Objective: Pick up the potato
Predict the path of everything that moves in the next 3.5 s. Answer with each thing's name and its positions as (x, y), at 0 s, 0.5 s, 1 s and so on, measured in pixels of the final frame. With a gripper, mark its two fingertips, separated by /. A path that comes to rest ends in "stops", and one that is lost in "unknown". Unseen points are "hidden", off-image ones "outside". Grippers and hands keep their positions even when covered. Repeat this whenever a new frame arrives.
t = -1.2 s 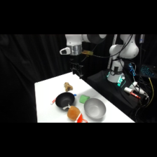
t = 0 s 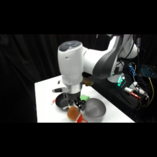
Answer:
brown plush potato with red hat: (75, 115) (75, 115) (75, 115) (76, 113) (77, 111) (77, 108) (74, 102) (73, 100)
gripper: (69, 102)/(80, 110) (63, 111)/(72, 120) (63, 112)/(71, 120) (68, 109)/(77, 117) (72, 109)/(77, 113) (74, 108)/(75, 108) (71, 101)/(72, 102) (70, 98)/(71, 99)

